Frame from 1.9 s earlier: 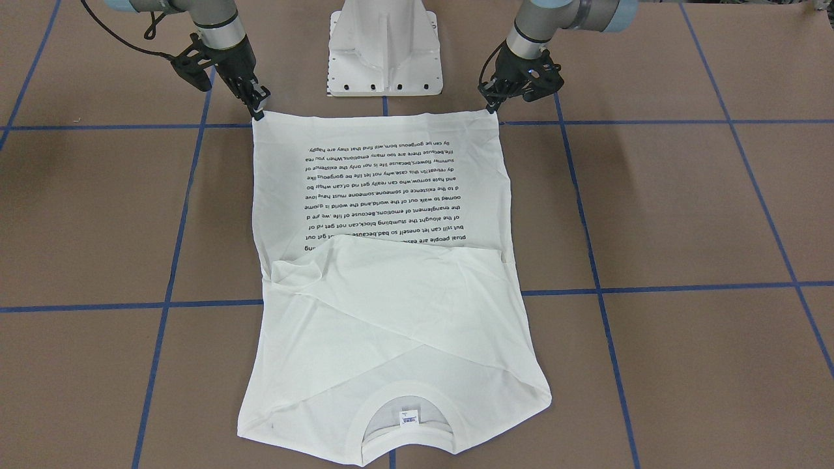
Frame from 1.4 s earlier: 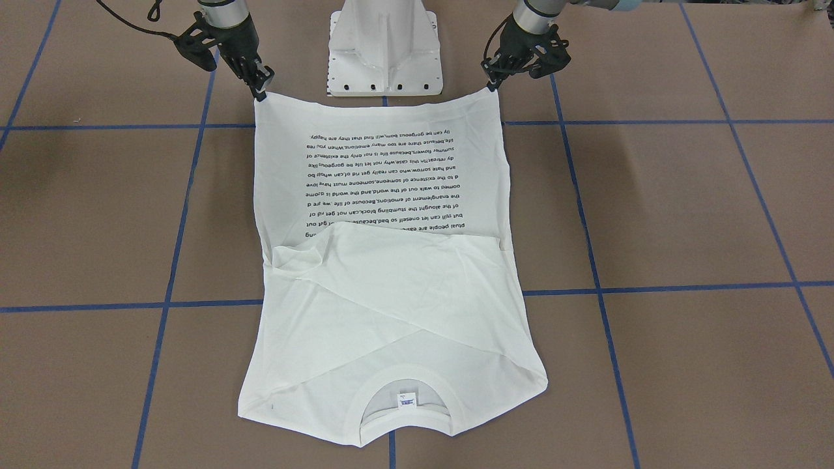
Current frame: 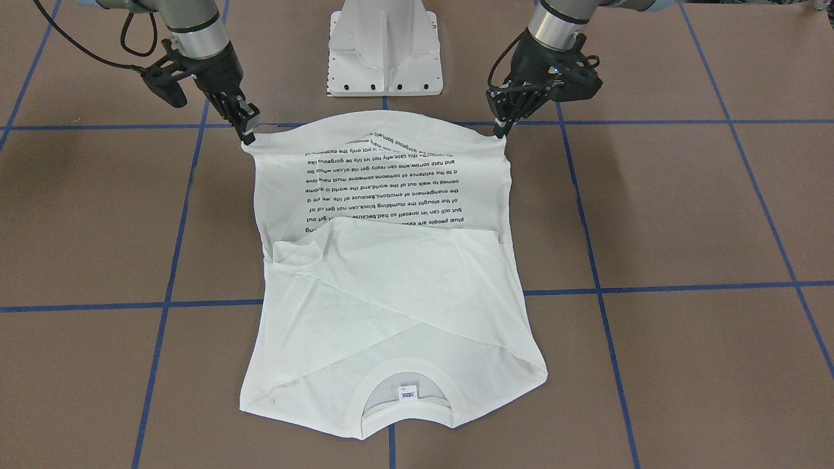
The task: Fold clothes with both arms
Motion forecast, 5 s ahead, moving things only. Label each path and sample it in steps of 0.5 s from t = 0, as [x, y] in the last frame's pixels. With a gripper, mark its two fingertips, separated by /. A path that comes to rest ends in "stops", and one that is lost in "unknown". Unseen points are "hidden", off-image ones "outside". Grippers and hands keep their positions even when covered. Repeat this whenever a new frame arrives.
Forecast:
white printed T-shirt: [387, 280] [389, 293] [391, 307] [392, 318] [392, 322] stops
robot's left gripper: [498, 137]/[498, 137] [522, 197]/[522, 197] [543, 247]/[542, 247] [551, 293]/[550, 293] [546, 327]/[546, 327] [548, 342]/[548, 342] [550, 351]/[550, 351] [553, 352]/[552, 353] [555, 353]/[554, 353] [558, 354]/[554, 356] [570, 361]/[561, 365]
robot's right gripper: [250, 142]/[249, 141] [236, 190]/[234, 190] [223, 238]/[222, 237] [232, 283]/[231, 282] [235, 329]/[233, 328] [228, 355]/[226, 354] [233, 363]/[232, 362] [235, 364]/[234, 363] [238, 372]/[237, 371] [240, 379]/[232, 371] [253, 383]/[227, 359]

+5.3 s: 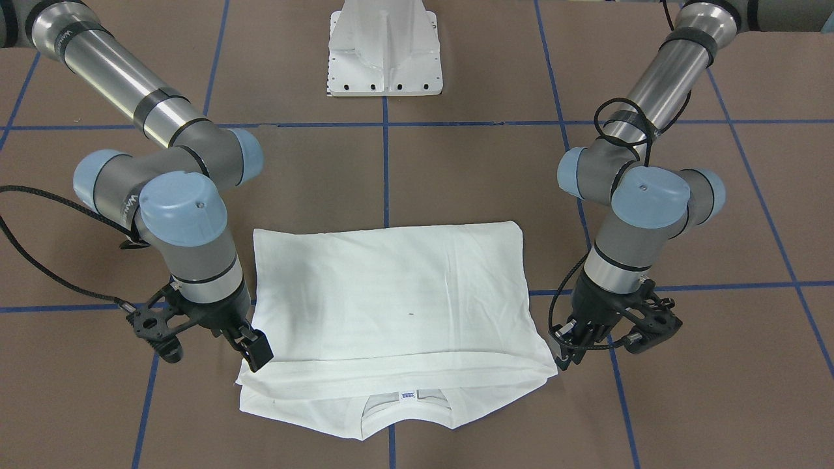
white printed T-shirt: [395, 327] [395, 327] [395, 327] [395, 327] [395, 327] [380, 310] [340, 261] [323, 231] [315, 208] [307, 185] [305, 179]
robot's left gripper: [573, 361]/[561, 367] [579, 361]/[567, 366] [581, 360]/[568, 365] [581, 360]/[569, 364] [581, 360]/[570, 364] [580, 360]/[569, 364] [563, 340]/[552, 344] [513, 258]/[503, 260] [463, 205]/[451, 208] [449, 182]/[435, 188] [443, 166]/[427, 173]
robot's right gripper: [259, 344]/[226, 313] [271, 266]/[244, 241] [279, 247]/[254, 223] [280, 246]/[259, 224] [270, 241]/[268, 239] [261, 226]/[260, 225] [253, 143]/[252, 142] [263, 78]/[262, 78] [264, 59]/[263, 58] stops

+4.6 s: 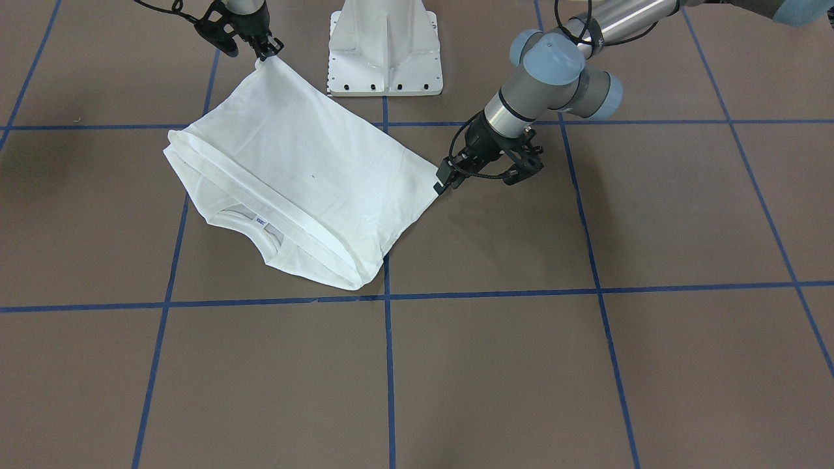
white printed T-shirt: [305, 179] [305, 179] [305, 179] [305, 179] [305, 179] [305, 179] [305, 179] [306, 179] [308, 181] [336, 216] [360, 246]
robot's left gripper: [449, 176]/[433, 182] [440, 165]/[425, 172] [436, 169]/[428, 172] [438, 179]/[438, 180] [446, 189]/[445, 190] [448, 179]/[435, 185] [443, 171]/[428, 178] [440, 177]/[434, 180] [445, 190]/[444, 190] [462, 273]/[461, 273] [466, 347]/[465, 347]
robot's right gripper: [264, 58]/[262, 57] [263, 59]/[262, 58] [263, 59]/[262, 58] [264, 58]/[263, 58] [265, 58]/[264, 58] [270, 65]/[258, 56] [265, 92]/[236, 68] [256, 105]/[230, 80] [263, 107]/[236, 83] [262, 110]/[236, 85] [275, 119]/[249, 94]

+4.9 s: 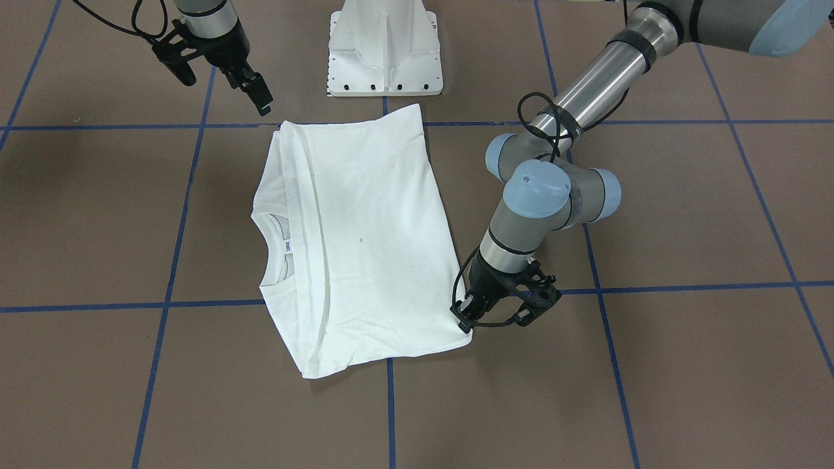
robot's left gripper: [466, 341]/[465, 342] [475, 348]/[458, 358] [493, 328]/[476, 338] [505, 325]/[488, 335] [509, 322]/[493, 331] [507, 313]/[490, 323] [502, 294]/[485, 303] [503, 282]/[486, 291] stops
robot's right gripper: [271, 116]/[244, 92] [306, 131]/[277, 109] [315, 129]/[275, 118] [315, 138]/[273, 132] [311, 150]/[269, 144] [269, 153]/[226, 144] [282, 141]/[245, 125] [308, 141]/[286, 118] [312, 154]/[293, 132] stops

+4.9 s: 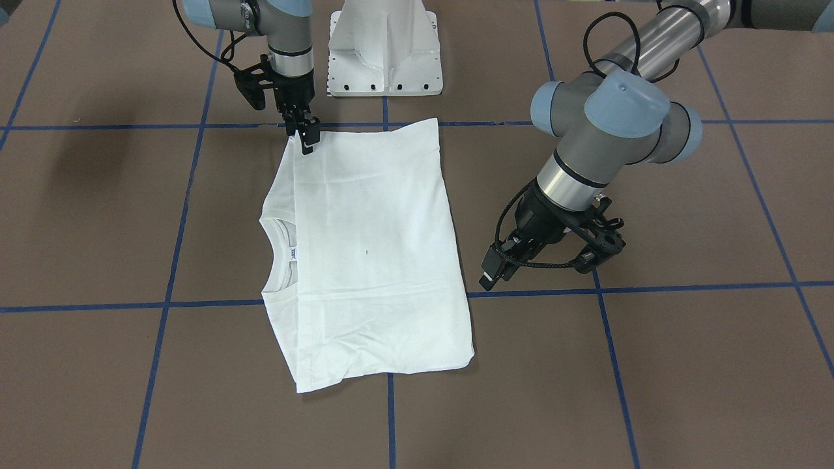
robot's left gripper: [502, 278]/[485, 287] [501, 276]/[484, 285] [501, 276]/[484, 285] [501, 276]/[483, 284] [500, 275]/[483, 284] [499, 273]/[481, 282] [472, 218]/[457, 226] [445, 154]/[432, 161] [439, 132]/[426, 140] [436, 124]/[424, 132] [429, 127]/[428, 127]
robot's right gripper: [307, 153]/[292, 135] [303, 152]/[291, 138] [302, 152]/[288, 134] [302, 150]/[288, 134] [298, 146]/[293, 141] [296, 142]/[295, 141] [292, 135]/[291, 134] stops

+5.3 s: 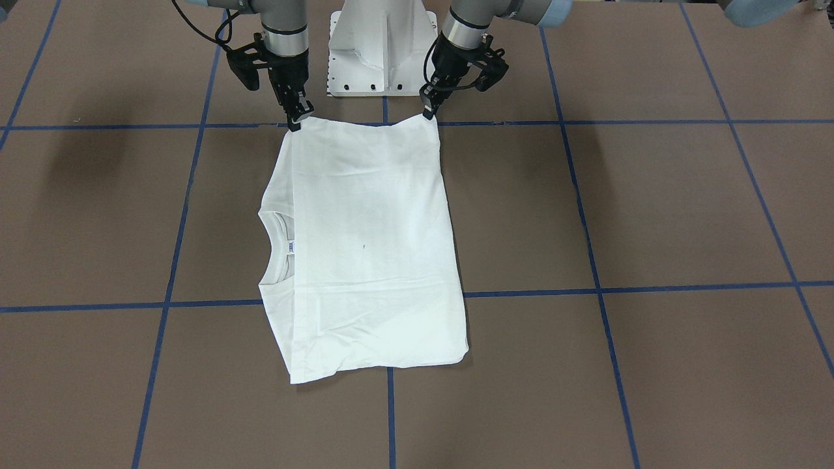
white printed T-shirt: [364, 248] [363, 237] [363, 226] [363, 225] [365, 248] [367, 257] [369, 266] [370, 274] stops
robot's left gripper: [428, 119]/[427, 119] [422, 75]/[421, 76] [421, 82]/[421, 82] [428, 134]/[428, 134] [442, 191]/[442, 191] [452, 238]/[451, 239] [461, 270]/[460, 271] [471, 282]/[469, 283] [488, 311]/[477, 317] [519, 315]/[486, 333] [580, 286]/[538, 288]
robot's right gripper: [294, 130]/[294, 129] [288, 96]/[287, 95] [283, 97]/[282, 96] [276, 146]/[275, 144] [280, 214]/[279, 213] [294, 264]/[293, 263] [298, 287]/[297, 286] [297, 302]/[294, 300] [302, 336]/[278, 315] [283, 351]/[246, 320] [188, 336]/[144, 314]

